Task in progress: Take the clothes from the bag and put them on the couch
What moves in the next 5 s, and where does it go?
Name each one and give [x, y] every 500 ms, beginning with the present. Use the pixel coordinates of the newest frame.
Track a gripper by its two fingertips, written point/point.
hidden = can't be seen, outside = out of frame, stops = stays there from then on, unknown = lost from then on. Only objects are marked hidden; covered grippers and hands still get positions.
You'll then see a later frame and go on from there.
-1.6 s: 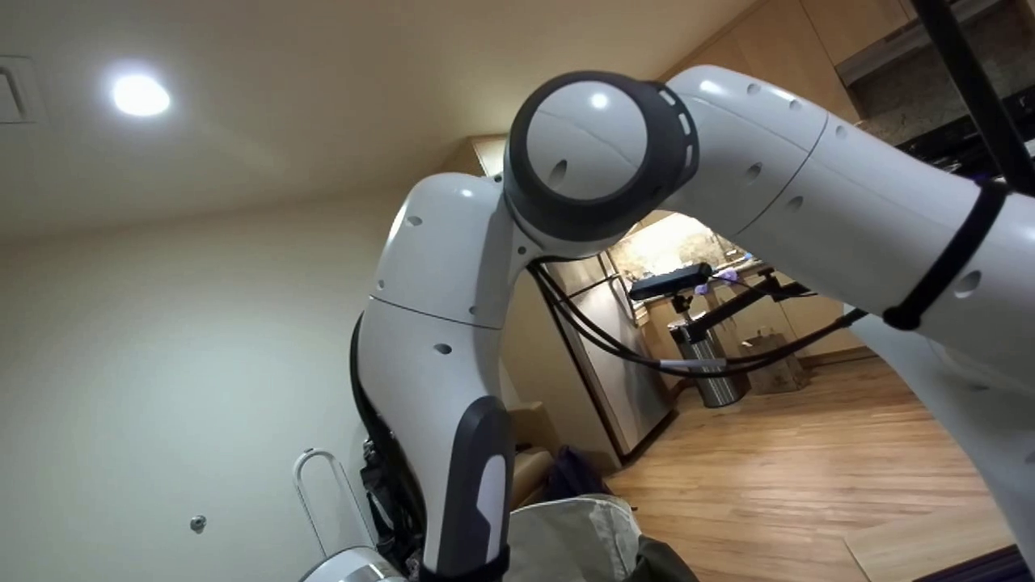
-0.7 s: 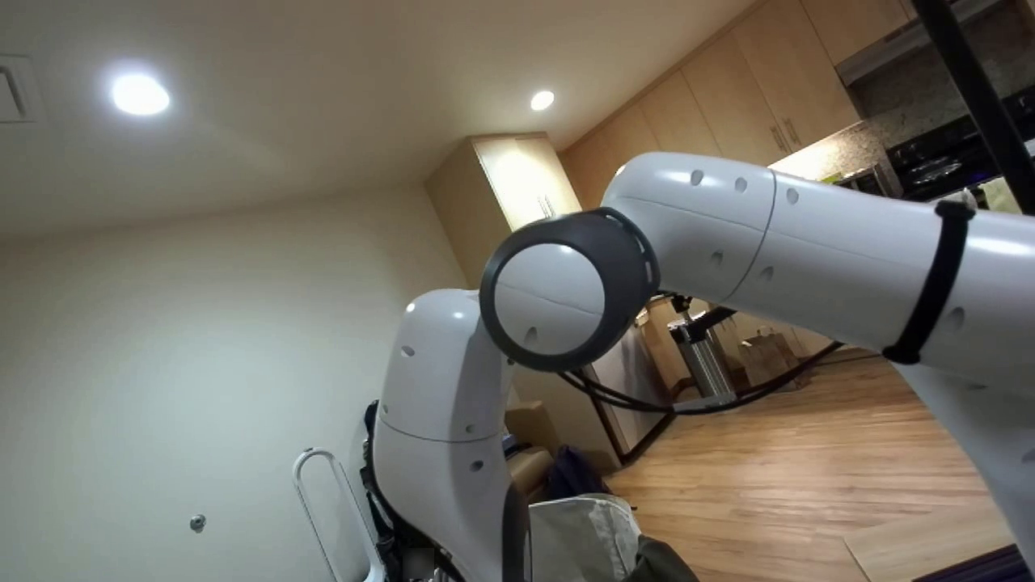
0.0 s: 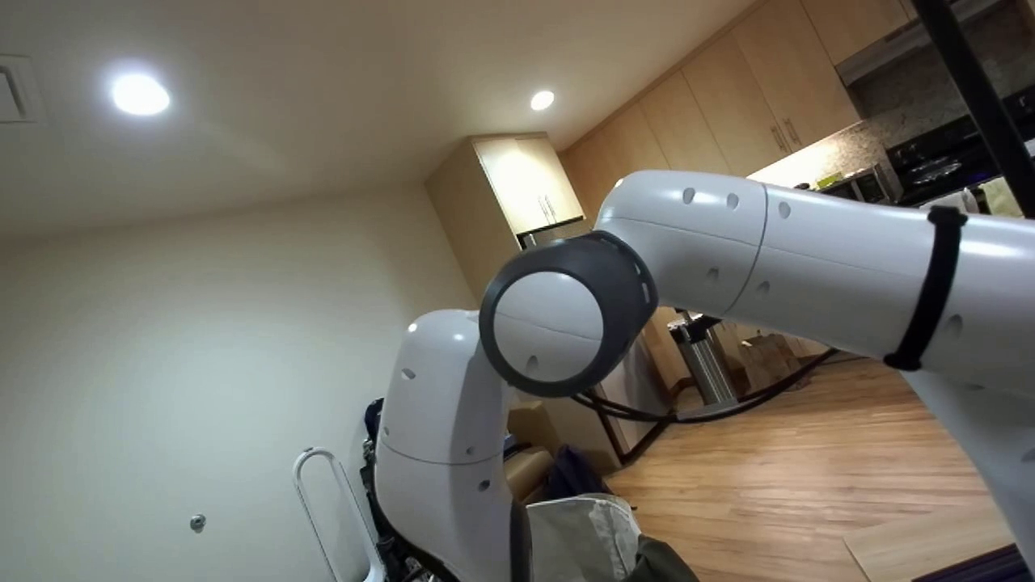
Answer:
gripper: outside outside outside outside [331, 561]/[336, 564] outside outside outside outside outside outside

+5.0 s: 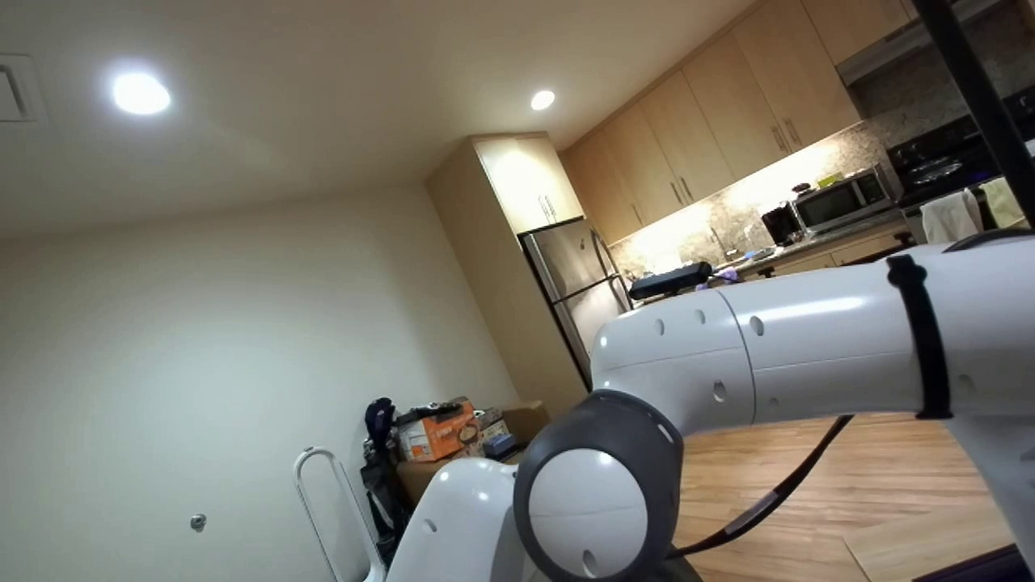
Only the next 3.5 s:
gripper: outside outside outside outside outside [376, 573]/outside [387, 559]/outside outside

